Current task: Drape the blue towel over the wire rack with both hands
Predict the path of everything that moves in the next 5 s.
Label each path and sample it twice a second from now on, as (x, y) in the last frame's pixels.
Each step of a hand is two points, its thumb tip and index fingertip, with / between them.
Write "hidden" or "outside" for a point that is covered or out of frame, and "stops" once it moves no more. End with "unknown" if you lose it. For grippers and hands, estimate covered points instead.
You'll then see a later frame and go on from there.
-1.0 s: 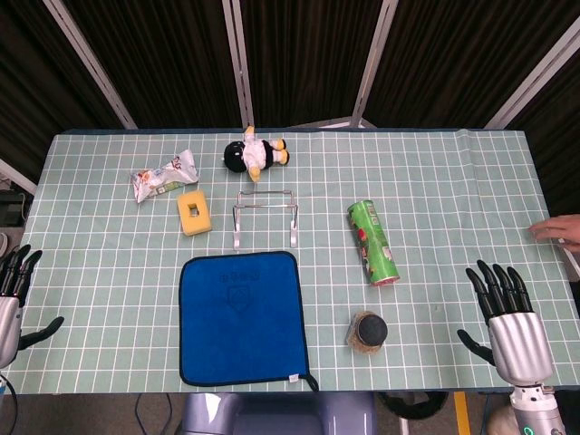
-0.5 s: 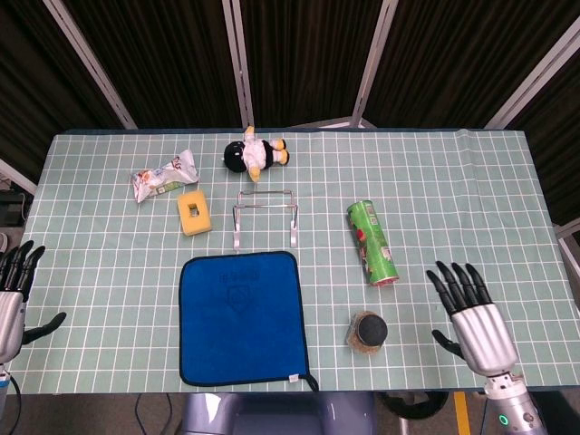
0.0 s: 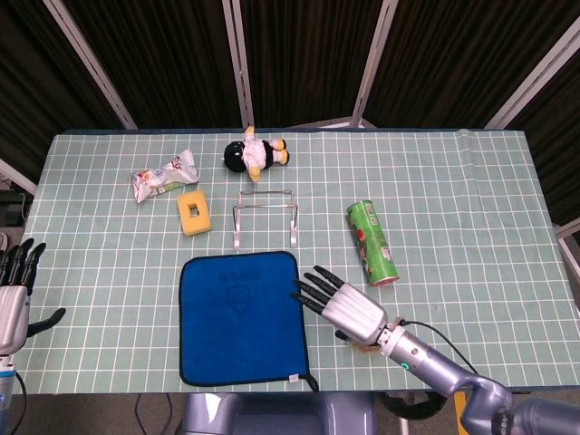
left robot hand: (64, 310)/(44, 244) (66, 308)/(48, 243) (65, 307)/(48, 242) (66, 307)/(48, 242) (66, 307)/(49, 242) (66, 307)/(49, 242) (82, 305)/(73, 240) (140, 307)/(156, 267) (167, 315)/(186, 286) (176, 317)/(196, 289) (184, 318)/(205, 293)
right robot hand: (336, 334)/(292, 295) (295, 322)/(266, 306) (289, 317)/(259, 303) (290, 314)/(263, 299) (285, 313)/(259, 299) (281, 312)/(260, 301) (277, 310)/(262, 300) stops

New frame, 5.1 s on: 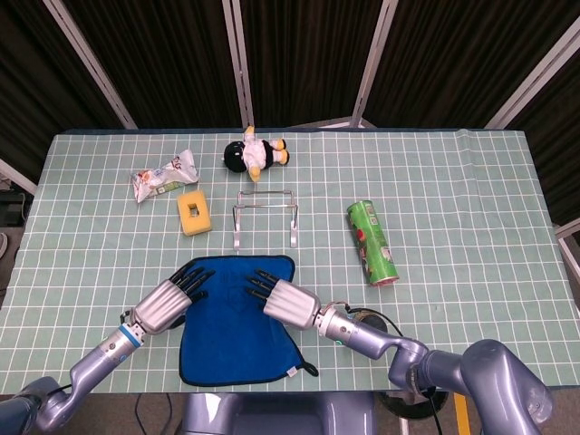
blue towel: (238, 321) (240, 321) (239, 316) (238, 279) (236, 232) (244, 207) (253, 215) (256, 219) (256, 223) stops
left robot hand: (186, 318)/(207, 294) (192, 318)/(212, 298) (194, 305)/(210, 286) (190, 265)/(201, 247) (187, 215)/(195, 197) (191, 195)/(199, 177) (197, 208)/(204, 190) (201, 212)/(209, 196) (203, 214)/(215, 189) (188, 218)/(198, 167) (146, 229)/(145, 172)
right robot hand: (273, 311)/(259, 304) (273, 312)/(259, 304) (271, 309)/(257, 301) (265, 271)/(251, 259) (272, 216)/(259, 200) (292, 191)/(279, 174) (304, 200)/(294, 185) (307, 206)/(297, 190) (309, 214)/(294, 190) (309, 220)/(289, 183) (332, 238)/(310, 191)

